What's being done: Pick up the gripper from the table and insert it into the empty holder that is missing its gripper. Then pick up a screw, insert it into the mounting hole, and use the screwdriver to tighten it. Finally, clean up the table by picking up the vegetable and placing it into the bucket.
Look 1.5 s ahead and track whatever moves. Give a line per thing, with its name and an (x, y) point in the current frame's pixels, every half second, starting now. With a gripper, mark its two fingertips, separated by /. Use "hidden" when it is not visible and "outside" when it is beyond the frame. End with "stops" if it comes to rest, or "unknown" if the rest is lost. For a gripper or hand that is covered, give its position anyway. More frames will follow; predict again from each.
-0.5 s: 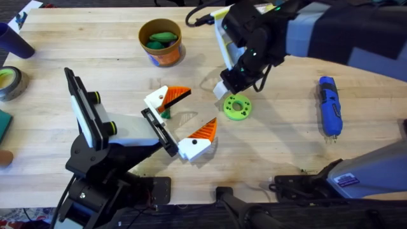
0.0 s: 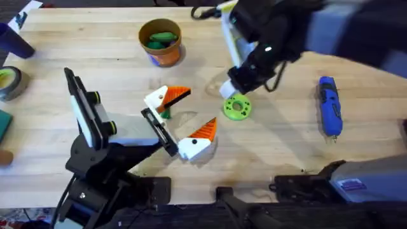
right gripper: (225, 100)/(226, 95) (251, 102)/(252, 97) (231, 127)/(233, 122) (229, 126)/(232, 122)

